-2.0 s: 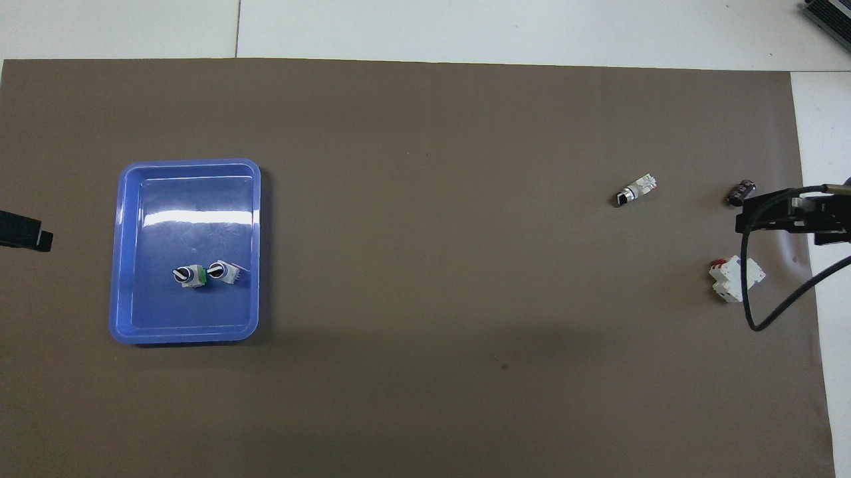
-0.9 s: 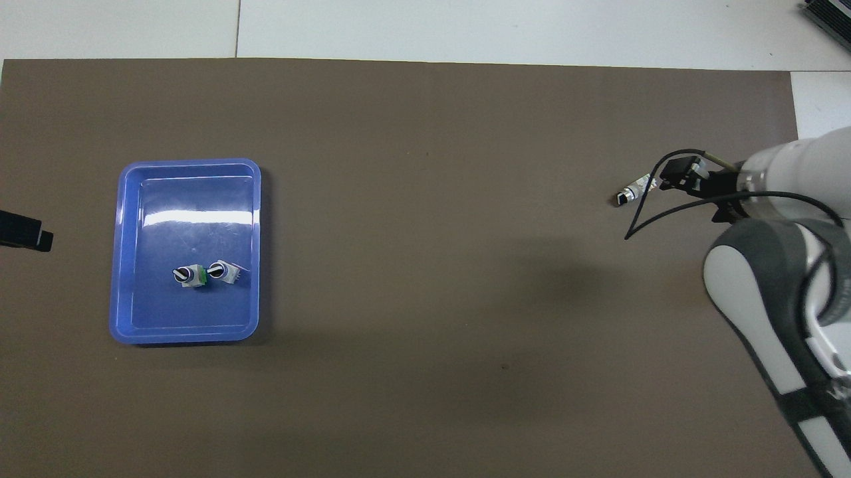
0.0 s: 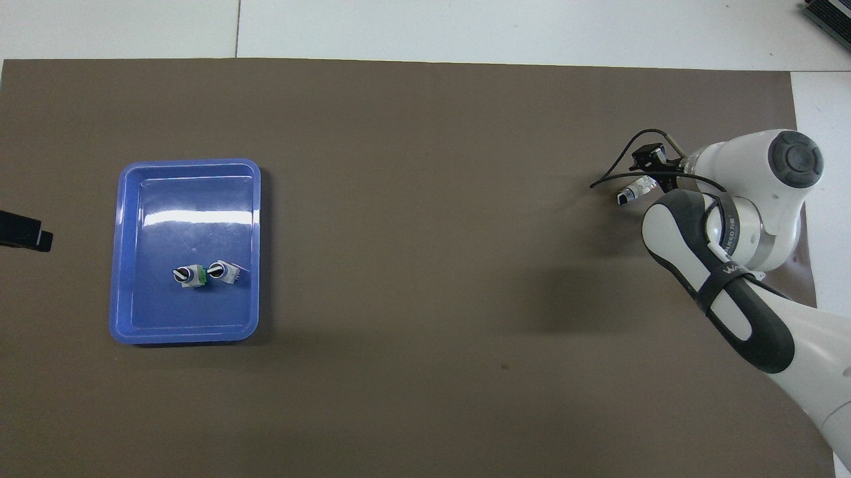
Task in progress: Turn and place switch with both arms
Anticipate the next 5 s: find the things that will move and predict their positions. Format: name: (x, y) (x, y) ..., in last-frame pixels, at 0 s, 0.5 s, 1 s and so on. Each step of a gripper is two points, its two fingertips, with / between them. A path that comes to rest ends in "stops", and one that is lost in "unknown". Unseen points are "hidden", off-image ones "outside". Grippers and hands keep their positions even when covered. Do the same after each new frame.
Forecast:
white rotary switch with black knob: (636, 190) (636, 191) (643, 189) (616, 181) (580, 207) (520, 243) (420, 216) (364, 197) (339, 219) stops
robot's left gripper: (41, 241)/outside (41, 241)/outside (41, 241)/outside (41, 241)/outside (41, 241)/outside (41, 241)/outside (41, 241)/outside (57, 241)/outside (133, 237)/(68, 227) (199, 231)/(157, 215) (251, 230)/(224, 204)
robot's right gripper: (659, 204)/(634, 167) (643, 200)/(629, 179) (643, 186)/(633, 172) (594, 184)/(586, 165) (592, 214)/(583, 190) (502, 266)/(491, 241) (413, 232)/(411, 203) (359, 214)/(361, 185) (332, 238)/(333, 208) stops

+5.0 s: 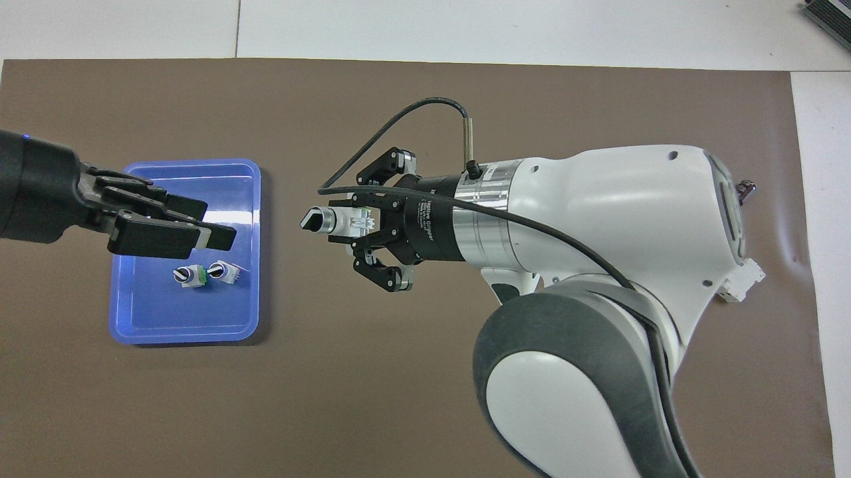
white rotary switch with black knob: (338, 222) (338, 222) (338, 222) (338, 222) (340, 222) (348, 226) (353, 230) stops
robot's left gripper: (245, 232)/(218, 206) (304, 227)/(281, 203) (322, 235)/(300, 211) (318, 220)/(306, 207) (315, 215)/(310, 211) (323, 216)/(317, 217) (329, 221)/(323, 226) stops

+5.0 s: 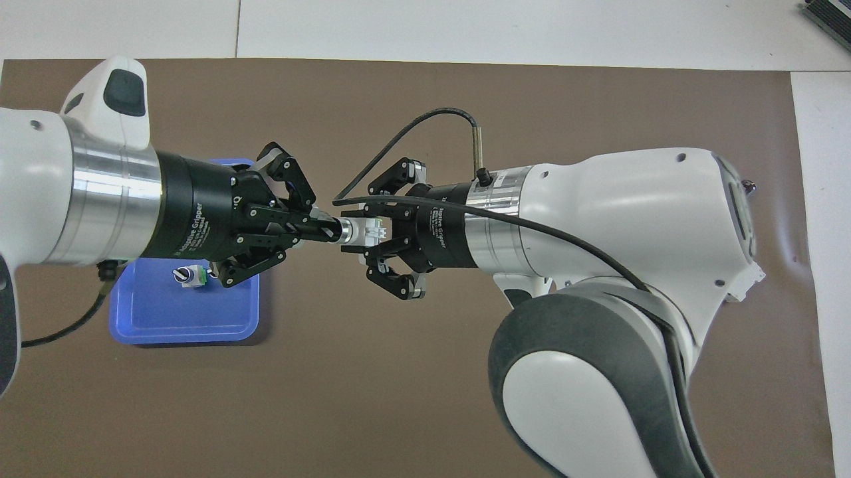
white rotary switch with black knob: (352, 231) (341, 245) (302, 257) (235, 259) (194, 236) (196, 223) (205, 230) (230, 231) stops
robot's left gripper: (327, 221)/(323, 228) (323, 236)/(319, 243) (287, 254)/(282, 260) (216, 252)/(211, 256) (176, 229)/(170, 230) (182, 222)/(177, 222) (202, 242)/(176, 240) (179, 207)/(124, 200) (113, 197)/(41, 181) (102, 200)/(25, 181) (78, 211)/outside
robot's right gripper: (347, 246)/(348, 217) (350, 260)/(350, 201) (408, 247)/(384, 171) (524, 195)/(479, 143) (692, 215)/(630, 185) (820, 222)/(748, 210) (842, 244)/(763, 233) stops

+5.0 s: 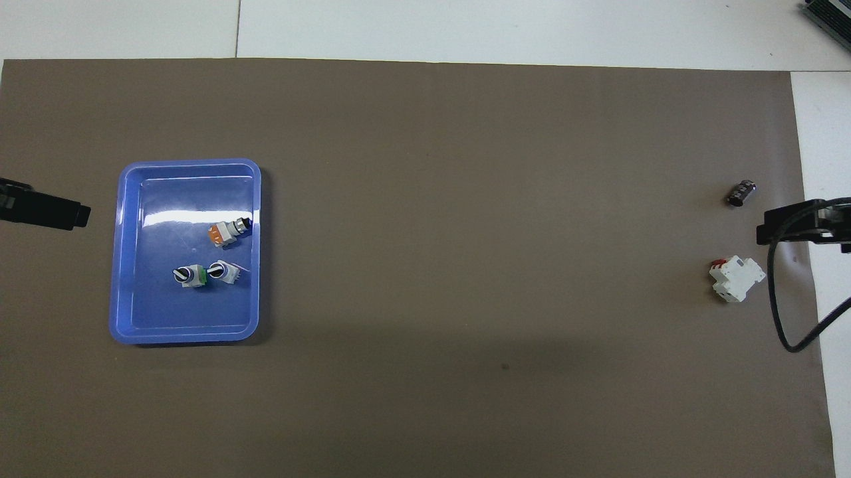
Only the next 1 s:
robot's left gripper: (79, 214)/outside (87, 227)/(2, 211) (86, 233)/(3, 218)

